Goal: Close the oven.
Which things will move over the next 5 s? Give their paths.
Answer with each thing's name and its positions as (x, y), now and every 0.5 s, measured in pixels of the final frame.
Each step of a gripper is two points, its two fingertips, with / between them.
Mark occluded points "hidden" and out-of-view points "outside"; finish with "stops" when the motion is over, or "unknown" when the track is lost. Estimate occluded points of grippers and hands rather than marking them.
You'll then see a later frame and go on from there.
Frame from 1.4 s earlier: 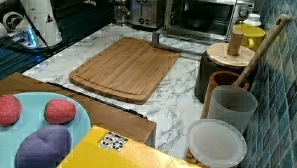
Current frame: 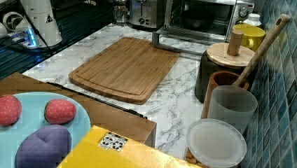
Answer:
glass toaster oven door: (189, 41) (189, 41) (189, 41) (189, 41) (189, 41) (189, 41) (189, 41) (190, 40) (190, 39) (193, 27) (196, 21)
robot gripper: outside outside (170, 47)/(178, 50) (176, 46)/(183, 49) (182, 45)/(187, 47) (181, 46)/(185, 48) (179, 46)/(183, 48) (179, 46)/(182, 47) (179, 44)/(183, 45) (188, 27)/(191, 28) outside

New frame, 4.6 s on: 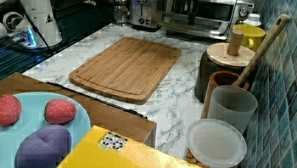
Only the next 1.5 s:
glass toaster oven door: (194, 24) (196, 20) (199, 16) (199, 16)

